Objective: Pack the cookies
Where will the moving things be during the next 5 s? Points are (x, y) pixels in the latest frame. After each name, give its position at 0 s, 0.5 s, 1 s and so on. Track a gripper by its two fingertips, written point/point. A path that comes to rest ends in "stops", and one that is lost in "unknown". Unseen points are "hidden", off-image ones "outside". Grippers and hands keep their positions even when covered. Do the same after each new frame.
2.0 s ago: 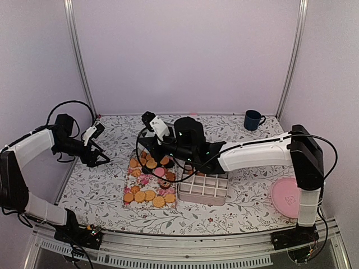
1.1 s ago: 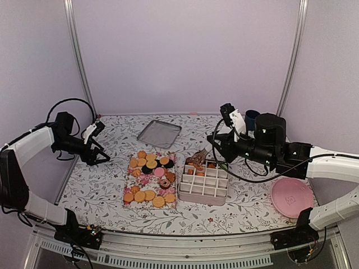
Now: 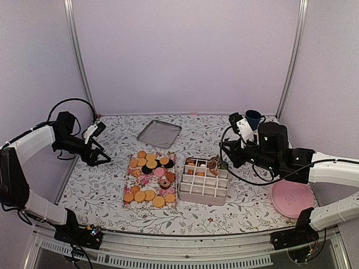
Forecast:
white-handled tongs: (223, 153) (197, 148) (173, 145) (154, 156) (135, 167) (137, 165) (139, 163) (141, 160) (143, 158) stops
orange swirl cookie: (135, 189) (135, 189) (135, 189) (135, 189) (135, 189) (138, 187) (141, 184) (144, 181) (147, 178) stops
robot's right gripper: (221, 144)/(225, 141) (217, 140)/(223, 135) (160, 138)/(166, 133) (131, 163)/(135, 157) (127, 162)/(132, 157) (127, 165)/(131, 159) (131, 165)/(136, 159) (137, 156)/(141, 151) (136, 155)/(141, 149) (138, 153)/(144, 146) (137, 157)/(143, 151)

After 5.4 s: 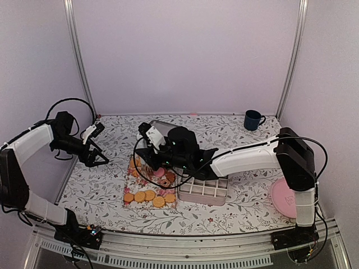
white-handled tongs: (143, 155) (144, 156) (147, 160) (150, 159) (154, 143) (172, 136) (149, 154) (129, 172) (126, 175) (127, 177) (129, 173)
robot's left gripper: (101, 152)/(108, 161) (101, 152)/(108, 162) (101, 151)/(108, 161) (101, 151)/(108, 161) (101, 151)/(108, 161) (101, 151)/(108, 160) (99, 153)/(106, 163) (95, 156)/(103, 165) stops
robot's right gripper: (137, 150)/(142, 144) (135, 149)/(141, 144) (140, 158)/(146, 151) (140, 160)/(146, 154) (138, 146)/(143, 140) (179, 127)/(184, 123) (141, 141)/(145, 138) (119, 175)/(123, 168) (118, 174)/(122, 166) (120, 178)/(124, 170) (122, 175)/(125, 168)

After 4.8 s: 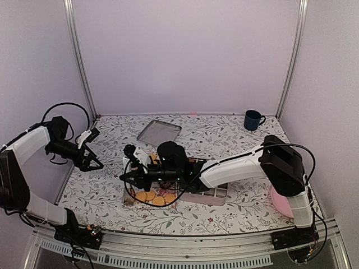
white-handled tongs: (128, 178) (131, 167) (169, 147) (212, 146) (222, 151) (228, 155) (226, 154) (226, 153) (223, 158) (215, 172) (215, 173)
round orange biscuit: (128, 197) (130, 187) (163, 169) (206, 167) (216, 170) (222, 173) (221, 172) (221, 171) (223, 175) stops
robot's right gripper: (121, 177)/(124, 171) (125, 162)/(129, 156) (159, 142)/(165, 137) (207, 139)/(213, 135) (221, 145)/(227, 141) (220, 146)/(226, 142) (219, 145)/(225, 141) (218, 144)/(225, 139) (218, 143)/(226, 137) (197, 124)/(205, 119) (166, 130)/(173, 125)

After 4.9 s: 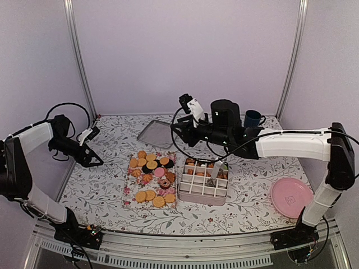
white-handled tongs: (215, 173) (215, 173) (215, 172) (214, 174) (214, 174) (216, 174) (219, 173) (220, 165) (207, 163) (207, 185) (204, 193)
pink divided cookie tin: (204, 181) (204, 181) (204, 181) (204, 181) (204, 181) (204, 184) (204, 189) (204, 189) (204, 189) (204, 189) (203, 185)
robot's right gripper: (171, 127)/(177, 122) (159, 136)/(165, 131) (173, 112)/(188, 101) (223, 159)/(232, 147) (226, 175)/(234, 163) (216, 173)/(220, 166) (218, 163)/(218, 163) (222, 157)/(222, 156) (211, 150)/(211, 150) (207, 174)/(207, 173) (203, 184)/(203, 183)

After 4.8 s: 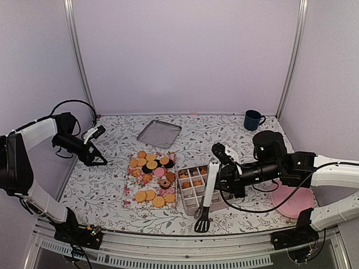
white-handled tongs: (208, 196) (196, 187) (165, 166) (144, 152) (138, 147) (138, 145) (138, 144) (139, 145) (139, 145) (140, 148) (143, 154)
pink divided cookie tin: (204, 189) (201, 178) (201, 176) stops
small orange cookie: (208, 181) hidden (206, 168) hidden hidden hidden (206, 168) stops
robot's left gripper: (101, 155)/(107, 163) (101, 152)/(107, 161) (107, 156)/(111, 167) (120, 166)/(118, 176) (122, 173)/(122, 173) (122, 172)/(122, 172) (122, 172)/(122, 172) (122, 173)/(122, 173) (121, 174)/(121, 174) (121, 173)/(121, 175) (119, 159)/(121, 175)
robot's right gripper: (206, 186)/(207, 185) (197, 176)/(197, 176) (175, 156)/(175, 156) (144, 142)/(144, 142) (140, 139)/(140, 139) (152, 156)/(164, 144) (152, 134)/(158, 120) (141, 139)/(145, 130) (138, 141)/(139, 137) (138, 142)/(138, 139) (142, 144)/(144, 141)

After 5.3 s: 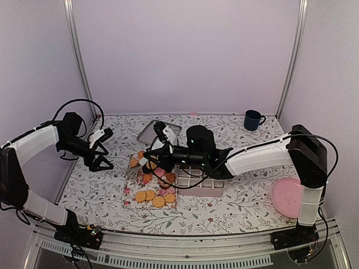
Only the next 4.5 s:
white-handled tongs: (145, 159) (145, 161) (149, 160) (146, 157) (142, 156) (142, 157) (142, 160) (144, 163) (146, 160) (149, 147)
orange swirl cookie: (147, 178) (147, 178) (147, 178) (147, 178) (147, 178) (147, 178) (146, 178) (145, 179) (146, 175) (151, 164)
robot's right gripper: (145, 154)/(147, 151) (145, 157)/(148, 153) (144, 160)/(151, 153) (136, 150)/(141, 145) (133, 149)/(136, 144) (131, 146)/(135, 141) (130, 150)/(135, 143) (136, 158)/(140, 151) (138, 156)/(142, 151) (143, 137)/(147, 132)

